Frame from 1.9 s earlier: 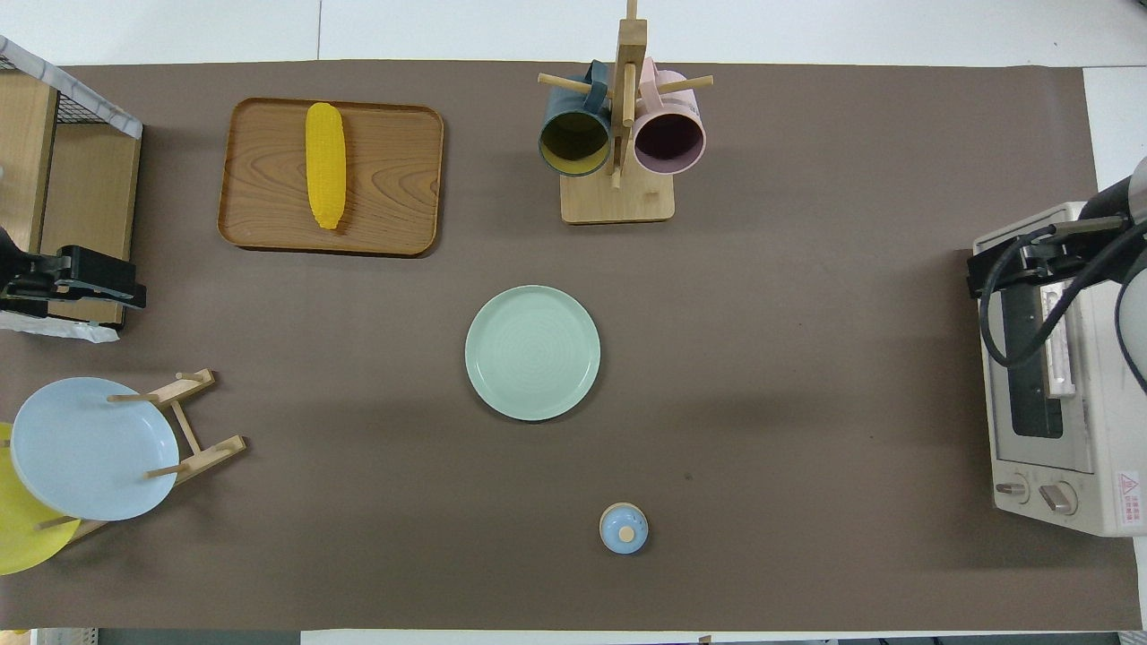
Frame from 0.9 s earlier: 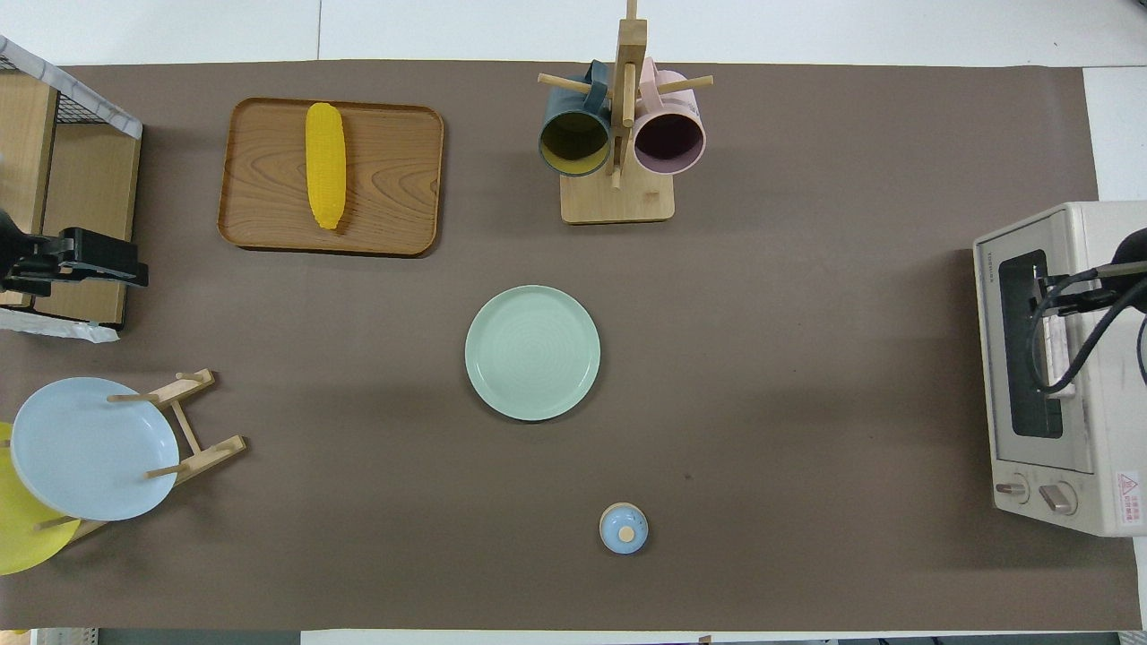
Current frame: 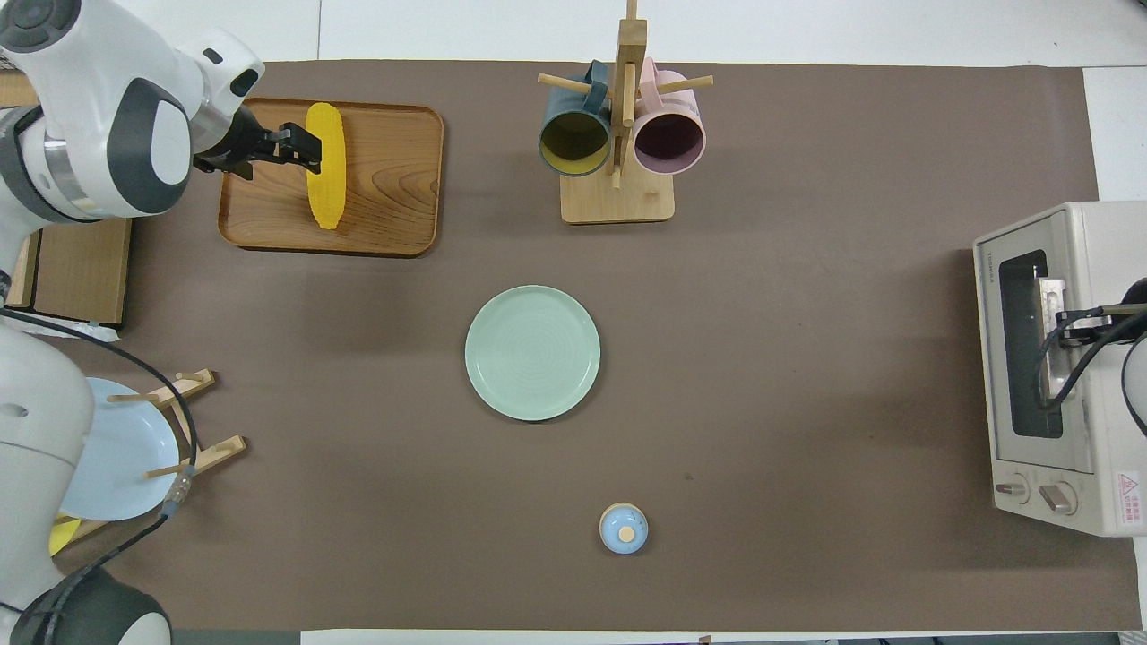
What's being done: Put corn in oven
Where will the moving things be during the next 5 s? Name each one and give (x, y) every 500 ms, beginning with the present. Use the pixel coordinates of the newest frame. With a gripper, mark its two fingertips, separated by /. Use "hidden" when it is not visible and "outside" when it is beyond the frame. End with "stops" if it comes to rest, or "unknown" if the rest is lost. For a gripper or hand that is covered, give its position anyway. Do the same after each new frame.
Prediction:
yellow corn cob: (324, 165) (324, 165) (327, 165) (378, 183) (507, 319) (530, 361) (541, 364) (532, 358) (537, 357) (539, 357) (542, 374)
toaster oven door with glass window: (1032, 340) (1031, 340) (993, 343) (948, 349) (931, 351) stops
robot's left gripper: (311, 162)/(248, 169) (344, 156)/(285, 162) (342, 160)/(308, 162) (385, 162)/(348, 173) (525, 298)/(487, 307) (545, 350)/(509, 356) (552, 349)/(505, 357) (385, 233)/(314, 253) (188, 241)/(102, 252) (134, 285)/(42, 296) (150, 278)/(60, 288)
robot's right gripper: (1067, 337)/(1066, 337) (1062, 339)/(1061, 339) (997, 330)/(997, 331) (892, 317)/(891, 317) (866, 321)/(865, 321) (835, 322)/(835, 322) (771, 290)/(741, 291) (692, 292)/(646, 289) (501, 351)/(456, 346) (492, 373)/(452, 374) (482, 384)/(468, 384)

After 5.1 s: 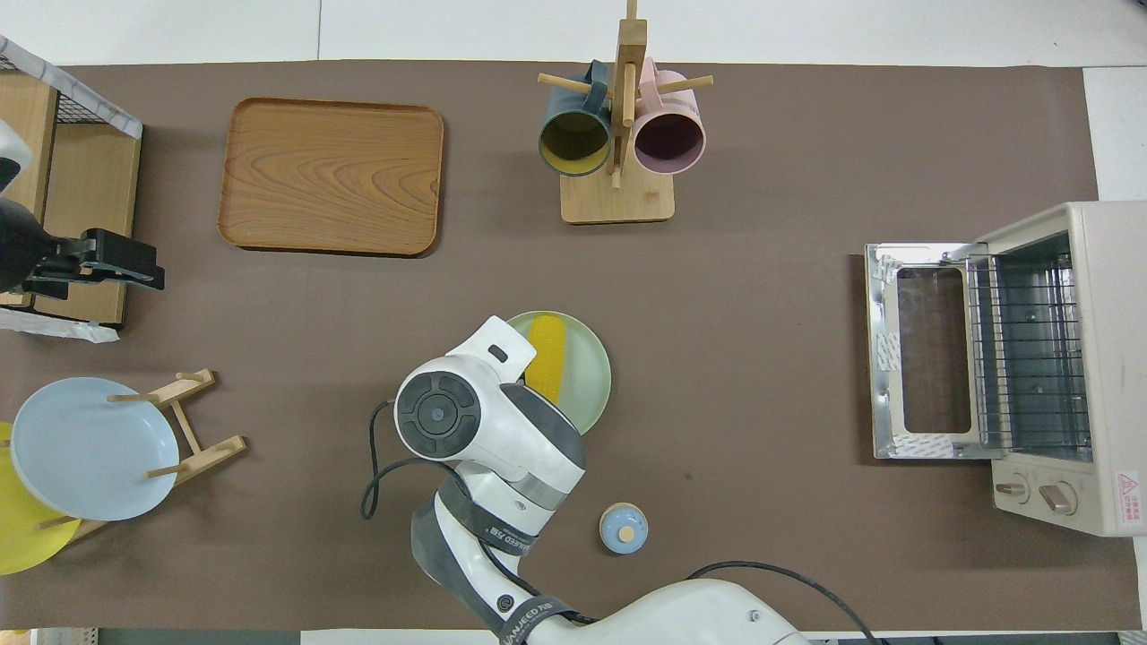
yellow corn cob: (543, 380) (611, 362) (771, 318) hidden hidden hidden hidden hidden hidden hidden (1036, 321)
light green plate: (543, 376) (602, 360) (771, 327) (898, 324) hidden hidden (1027, 330) (1022, 330) hidden (1029, 333) (1029, 333)
robot's right gripper: (482, 379)/(476, 379) (532, 365)/(530, 365) (676, 320)/(674, 320) (871, 316)/(868, 316) (954, 324)/(952, 324) (969, 331)/(967, 331) (963, 332)/(961, 332) (976, 339)/(946, 341) (969, 321)/(938, 323) (849, 326)/(849, 326) (839, 335)/(838, 335)

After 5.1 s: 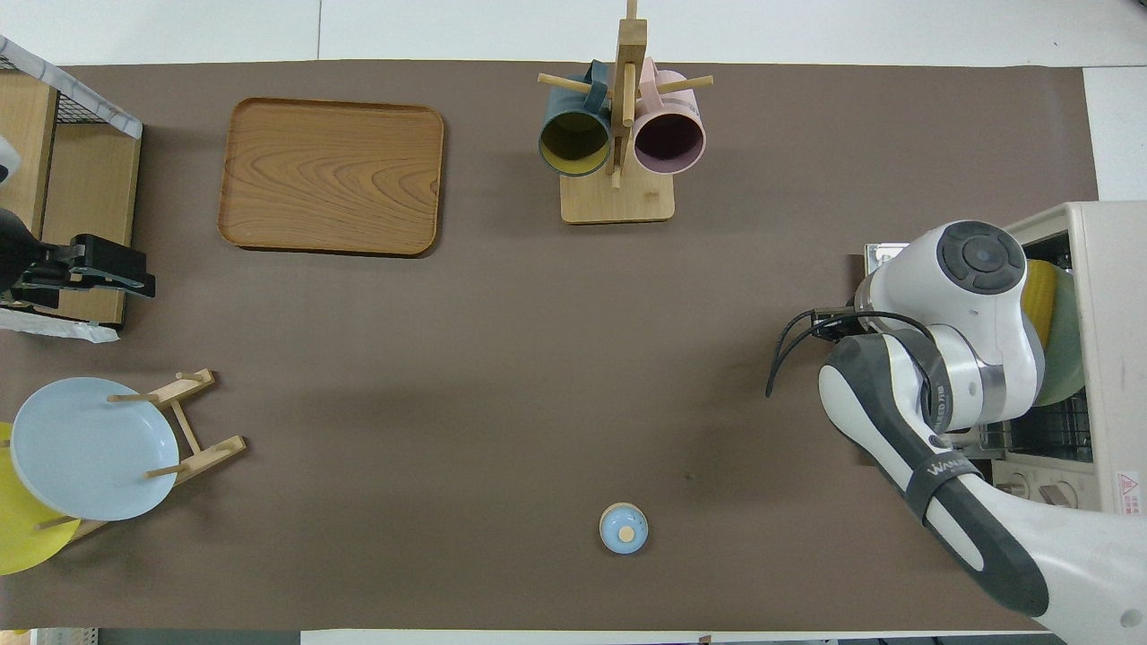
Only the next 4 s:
toaster oven door with glass window: (928, 351) (930, 351) (969, 346) (1007, 341) (1032, 340) stops
robot's right gripper: (840, 336)/(839, 336) (859, 334)/(858, 334) (890, 328)/(889, 328) (994, 320)/(993, 320) (1052, 318)/(1051, 319) (1057, 301)/(1043, 303) (1030, 287)/(968, 298) (1036, 291)/(947, 307) (1055, 299)/(963, 314)

